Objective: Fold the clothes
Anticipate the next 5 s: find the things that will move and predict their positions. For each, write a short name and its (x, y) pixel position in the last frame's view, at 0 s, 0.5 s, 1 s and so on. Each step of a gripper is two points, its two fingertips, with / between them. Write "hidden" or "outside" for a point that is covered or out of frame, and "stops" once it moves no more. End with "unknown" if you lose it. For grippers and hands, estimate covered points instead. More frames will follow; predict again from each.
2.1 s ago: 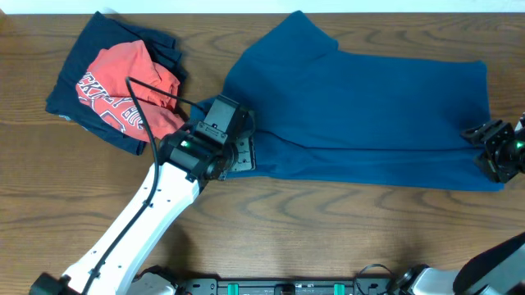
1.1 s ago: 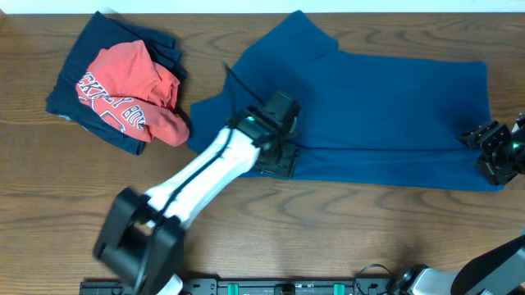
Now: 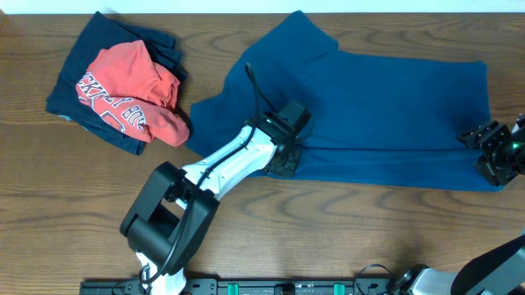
robot's left gripper: (278, 165)/(281, 167) (290, 151)/(290, 151) (299, 122)/(306, 126) (274, 155)/(288, 162) (274, 165)/(283, 170) (270, 142)/(271, 142) (249, 105)/(266, 109) (286, 134)/(289, 135) (290, 149)/(291, 150) (288, 131)/(289, 131) (289, 102)/(292, 104)

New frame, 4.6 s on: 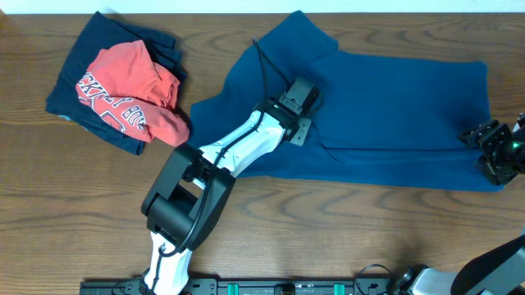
robot's left gripper: (289, 122)/(290, 123) (284, 110)/(290, 112) (291, 117)/(308, 125) (307, 113)/(308, 113) (298, 115)/(313, 123) (294, 112)/(309, 120) (295, 119)/(304, 123) (307, 120)/(307, 121) (319, 121)/(327, 126) (295, 124)/(296, 124) (279, 137)/(280, 137)

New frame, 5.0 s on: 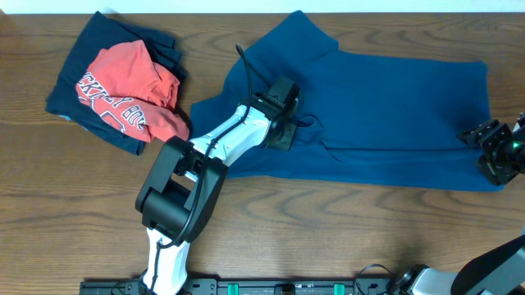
robot's left gripper: (279, 137)/(280, 137) (296, 106)/(299, 107) (245, 99)/(266, 103) (244, 148)/(248, 149) (244, 151)/(247, 151) (244, 151)/(248, 151) (243, 151)/(248, 152) (239, 147)/(251, 149) stops
robot's right gripper: (460, 135)/(475, 161) (461, 136)/(477, 161) (470, 134)/(487, 159) (476, 145)/(484, 158) (471, 154)/(472, 157) (474, 111)/(480, 129) (424, 120)/(435, 134) (329, 138)/(343, 138) (324, 147)/(332, 144) (323, 150)/(323, 150) (329, 114)/(329, 114)

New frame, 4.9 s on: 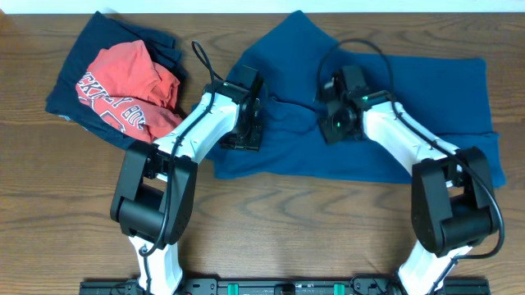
blue t-shirt: (348, 112) (349, 111) (349, 111) (346, 112) (341, 114) (336, 115) (336, 117) (341, 122) (341, 132) (336, 142) (334, 144)
robot's left gripper: (237, 146)/(253, 148) (234, 147)/(252, 151) (209, 148)/(231, 151) (205, 160)/(206, 160) (192, 159)/(201, 157) (191, 155)/(209, 152) (189, 157)/(208, 154) (186, 177)/(208, 173) (207, 185)/(208, 185) (193, 210)/(208, 206) (194, 140)/(229, 132)
robot's right gripper: (328, 125)/(328, 125) (327, 118)/(350, 110) (339, 133)/(362, 127) (392, 126)/(424, 135) (444, 170)/(467, 195) (461, 183)/(473, 206) (473, 201)/(473, 201) (481, 210)/(481, 210) (483, 211)/(483, 211) (488, 209)/(497, 228) outside

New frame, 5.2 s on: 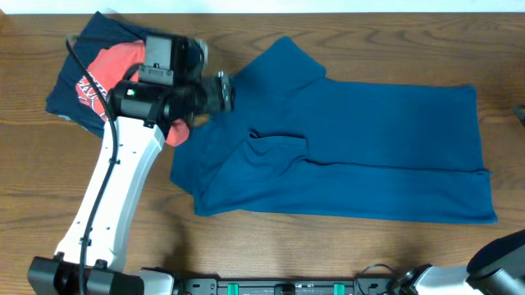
robot's left gripper: (201, 91)/(233, 86) (224, 68)/(253, 68) (231, 64)/(256, 68) (243, 68)/(256, 71) (262, 76)/(263, 76) (256, 86)/(258, 87) (246, 97)/(265, 102) (244, 48)/(267, 54) (247, 64)/(266, 69) (267, 65)/(268, 65) (264, 46)/(264, 46)
robot's right gripper: (515, 105)/outside (451, 92)/(471, 104) (445, 101)/(465, 113) (437, 118)/(453, 129) (436, 121)/(452, 132) (436, 121)/(452, 132) (437, 118)/(453, 129) (436, 118)/(453, 130) (436, 120)/(453, 131) (437, 116)/(454, 128) (442, 105)/(460, 116)

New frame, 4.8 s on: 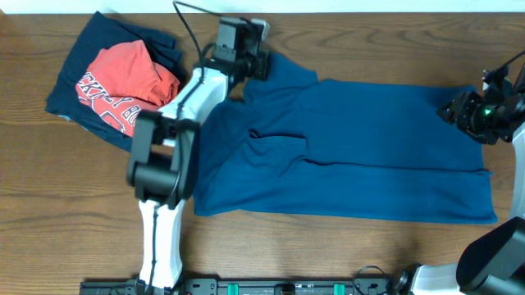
blue t-shirt: (334, 148) (334, 150) (334, 151) (334, 152) (334, 151) (334, 151) (334, 151) (334, 153) (332, 162) (330, 170) (328, 173)
robot's left gripper: (267, 54)/(268, 54) (261, 67)/(262, 67) (256, 85)/(257, 85) (256, 77)/(257, 77) (256, 75)/(258, 75) (255, 74)/(256, 75) (255, 74)/(256, 75) (247, 80)/(248, 80) (237, 114)/(238, 114) (238, 144)/(239, 144) (230, 176)/(230, 176)
robot's right gripper: (439, 110)/(457, 122) (451, 98)/(471, 111) (462, 94)/(483, 108) (468, 88)/(487, 100) (466, 97)/(485, 113) (464, 83)/(477, 97) (464, 89)/(464, 89) (493, 88)/(493, 88) (487, 107)/(487, 107) (493, 129)/(493, 129) (494, 158)/(494, 158)

